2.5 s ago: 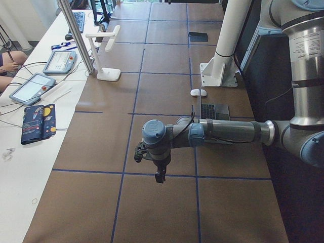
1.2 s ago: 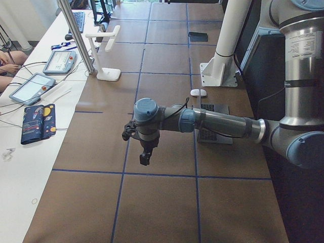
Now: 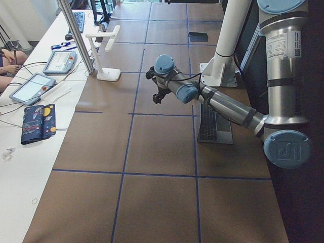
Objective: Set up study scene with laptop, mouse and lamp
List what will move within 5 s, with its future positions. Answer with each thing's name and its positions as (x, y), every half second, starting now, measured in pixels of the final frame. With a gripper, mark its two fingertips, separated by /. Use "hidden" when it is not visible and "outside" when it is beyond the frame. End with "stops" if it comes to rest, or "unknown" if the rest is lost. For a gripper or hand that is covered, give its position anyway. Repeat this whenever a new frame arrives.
grey laptop: (213, 121) (213, 121) (213, 121) (213, 121) (213, 121) (209, 120) (203, 119) (196, 120) (177, 108) (158, 96) (146, 88)
robot's left gripper: (159, 104)/(171, 94) (178, 91)/(192, 84) (186, 96)/(201, 92) (192, 101)/(207, 97) (195, 102)/(205, 100) (198, 100)/(199, 100) (190, 97)/(191, 97) (179, 94)/(180, 94) (164, 80)/(165, 80) (146, 67)/(147, 67) (136, 62)/(137, 63)

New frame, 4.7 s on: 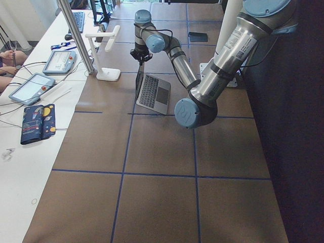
grey laptop: (151, 92) (143, 86) (136, 83) stops
robot's left gripper: (142, 65)/(143, 65) (132, 61)/(133, 61) (125, 61)/(125, 61) (124, 60)/(127, 60) (126, 56)/(135, 57) (138, 59)/(151, 58) (155, 78)/(165, 70) (163, 98)/(169, 87) (161, 106)/(166, 96) stops
robot's right gripper: (170, 5)/(168, 2) (170, 5)/(168, 2) (170, 5)/(168, 2) (170, 5)/(168, 2) (170, 5)/(168, 2) (169, 5)/(166, 2) (167, 10)/(165, 7) (171, 15)/(170, 12) (182, 23)/(182, 20) (190, 28)/(190, 23) (191, 32)/(191, 28)

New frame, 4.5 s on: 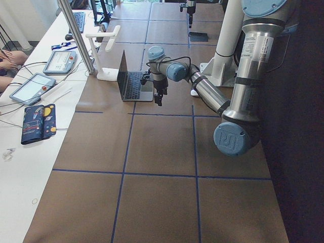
black mouse pad: (198, 37) (198, 37) (198, 37) (197, 37) (197, 37) (196, 37) (190, 40) (177, 45) (160, 51) (150, 56) (140, 61)
robot's right gripper: (190, 28)/(190, 23) (191, 32)/(191, 28) (194, 33)/(193, 29) (195, 35)/(194, 31) (194, 35)/(194, 34) (192, 34)/(192, 34) (185, 36)/(185, 36) (174, 42)/(174, 42) (158, 47)/(158, 47) (143, 54)/(143, 54) (138, 57)/(138, 57)

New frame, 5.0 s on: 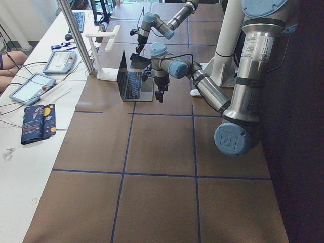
robot's left gripper: (161, 102)/(166, 92) (161, 101)/(166, 91) (162, 95)/(165, 84) (172, 88)/(176, 78) (184, 89)/(187, 80) (195, 93)/(197, 84) (203, 96)/(205, 88) (204, 97)/(205, 88) (203, 97)/(204, 89) stops
robot's right gripper: (138, 57)/(138, 57) (139, 58)/(141, 57) (140, 51)/(143, 46) (143, 35)/(144, 30) (154, 18)/(152, 13) (167, 4)/outside (171, 1)/outside stops

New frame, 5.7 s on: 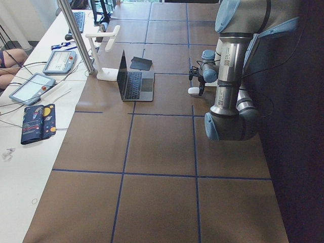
white mouse: (196, 91) (183, 79) (170, 67) (157, 55) (148, 57) (139, 59) (139, 60) (140, 61) hidden hidden hidden
robot's left gripper: (199, 92)/(199, 87) (190, 80)/(191, 73) (175, 67)/(177, 62) (159, 60)/(161, 55) (147, 59)/(149, 54) (143, 64)/(145, 59) (142, 63)/(144, 55) (142, 61)/(143, 52) (149, 68)/(150, 59) (149, 80)/(153, 71) (139, 100)/(146, 90)

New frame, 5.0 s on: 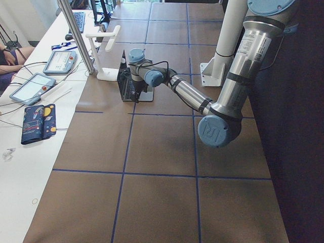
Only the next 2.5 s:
robot's left gripper: (139, 100)/(146, 90) (135, 133)/(144, 121) (153, 163)/(158, 145) (168, 186)/(168, 167) (171, 191)/(171, 171) (171, 189)/(171, 170)

